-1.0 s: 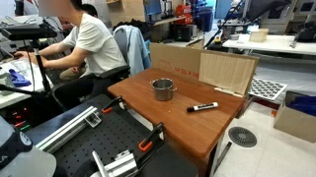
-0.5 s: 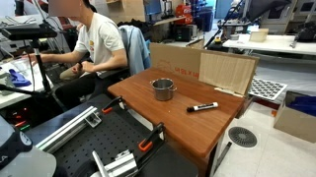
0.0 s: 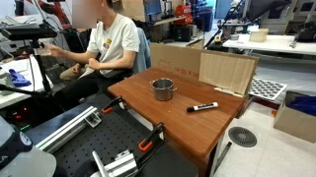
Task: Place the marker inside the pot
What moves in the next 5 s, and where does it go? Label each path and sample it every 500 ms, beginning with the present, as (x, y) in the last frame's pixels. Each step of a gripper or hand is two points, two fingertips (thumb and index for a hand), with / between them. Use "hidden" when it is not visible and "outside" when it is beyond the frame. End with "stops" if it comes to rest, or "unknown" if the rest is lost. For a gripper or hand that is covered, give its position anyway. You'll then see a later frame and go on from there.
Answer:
clear drinking glass: (43, 50) (86, 16) (87, 14) (87, 12) (87, 13) (82, 19) (81, 22) (83, 22) (84, 22) (85, 21) (85, 19)
black robot gripper: outside outside outside outside outside (150, 22)/(164, 28) (165, 37)/(177, 45) (184, 58)/(195, 69) (198, 79)/(208, 90) (206, 92)/(215, 102) (209, 99)/(214, 106)
hand on the left: (46, 47)/(41, 45) (91, 20)/(81, 17) (91, 18)/(80, 15) (91, 17)/(80, 13) (90, 18)/(79, 14) (86, 23)/(75, 22) (86, 25)/(75, 24) (87, 26)/(76, 23) (88, 27)/(78, 23) (89, 26)/(78, 22) (89, 23)/(78, 18)
hand on the right: (90, 59)/(89, 63) (97, 59)/(95, 62) stops

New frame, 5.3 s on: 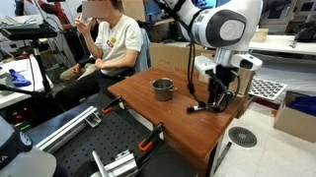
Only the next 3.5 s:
black and white marker: (202, 107) (201, 99) (198, 87) (192, 70) (177, 75) (168, 79) (167, 82) (165, 85)
clear drinking glass: (85, 17) (85, 14) (85, 11) (85, 11) (82, 19) (80, 23) hidden hidden
black robot gripper: (210, 103)/(213, 108) (210, 96)/(212, 100) (207, 83)/(209, 86) (200, 65)/(202, 67) (185, 68)/(188, 70) (174, 70)/(178, 73) (166, 70)/(174, 76) (158, 69)/(170, 78)
hand on the left: (90, 22)/(78, 16) (89, 19)/(78, 14) (88, 17)/(77, 13) (88, 17)/(77, 13) (86, 24)/(74, 20) (85, 28)/(73, 24) (84, 29)/(73, 27) (84, 30)/(73, 29)

